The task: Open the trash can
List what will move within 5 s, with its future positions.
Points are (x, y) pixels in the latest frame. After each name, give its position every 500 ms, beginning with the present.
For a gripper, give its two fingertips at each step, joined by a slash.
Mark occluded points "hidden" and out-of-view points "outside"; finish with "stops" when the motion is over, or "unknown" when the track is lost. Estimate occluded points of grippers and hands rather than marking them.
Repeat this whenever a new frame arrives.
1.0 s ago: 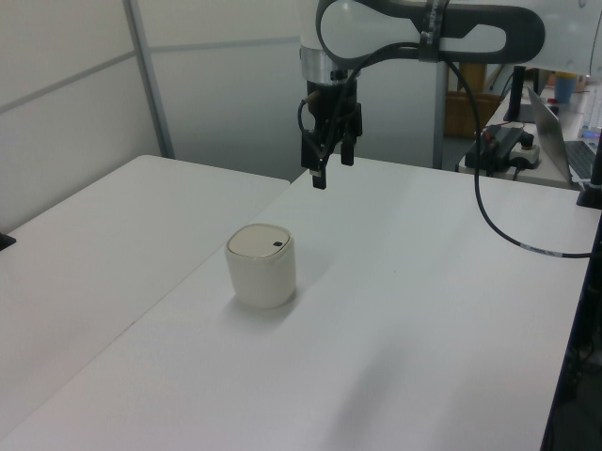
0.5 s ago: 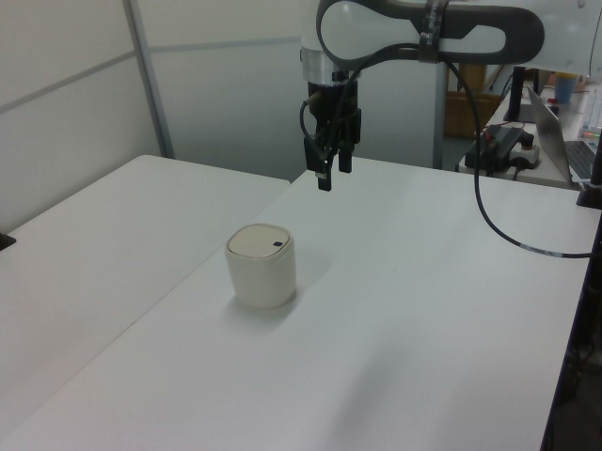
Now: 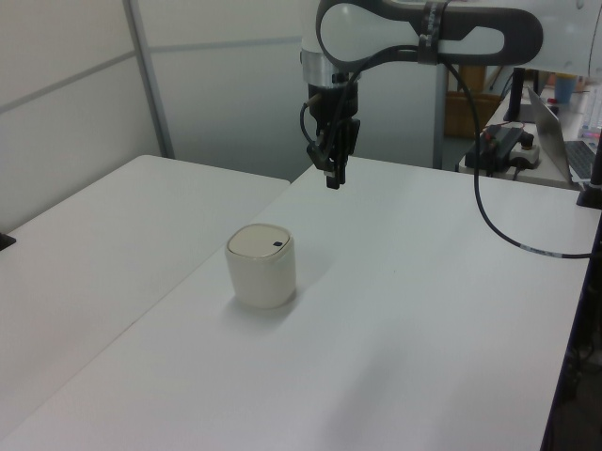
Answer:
cream trash can lid: (259, 241) (259, 241) (259, 241) (259, 241) (259, 241) (259, 241) (259, 241) (239, 218) stops
gripper: (339, 182)/(333, 188) (321, 191)/(318, 193) (301, 197)/(301, 197) (290, 207)/(290, 207) (285, 230)/(285, 230) (278, 241)/(278, 241) (278, 240)/(278, 240) (265, 199)/(265, 199) (276, 198)/(276, 198) (307, 205)/(307, 206) (326, 204)/(314, 214)

